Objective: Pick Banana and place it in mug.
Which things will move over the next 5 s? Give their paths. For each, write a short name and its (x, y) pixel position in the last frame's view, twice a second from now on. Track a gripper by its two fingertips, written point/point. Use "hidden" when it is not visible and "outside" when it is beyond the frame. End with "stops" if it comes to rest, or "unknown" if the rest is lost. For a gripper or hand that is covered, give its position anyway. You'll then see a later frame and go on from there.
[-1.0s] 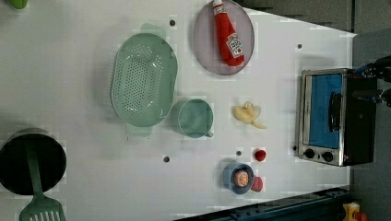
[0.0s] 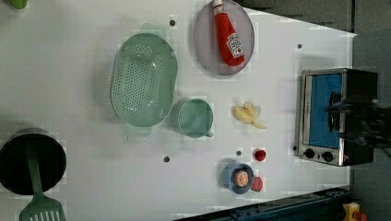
yellow peeled toy banana: (247, 115) (247, 115) (248, 115) (262, 116) (275, 117) (284, 118) (275, 122) (266, 126) (232, 131) (209, 137) (202, 133)
black two-finger gripper: (324, 109)/(340, 136) (265, 112)/(282, 127) (254, 112)/(270, 124) (262, 113)/(273, 121) (270, 114)/(276, 119) (275, 116)/(277, 118) (267, 123)/(269, 125) (259, 130)/(261, 133) (224, 134)/(225, 136) (202, 137)/(203, 140) (195, 130)/(196, 133)

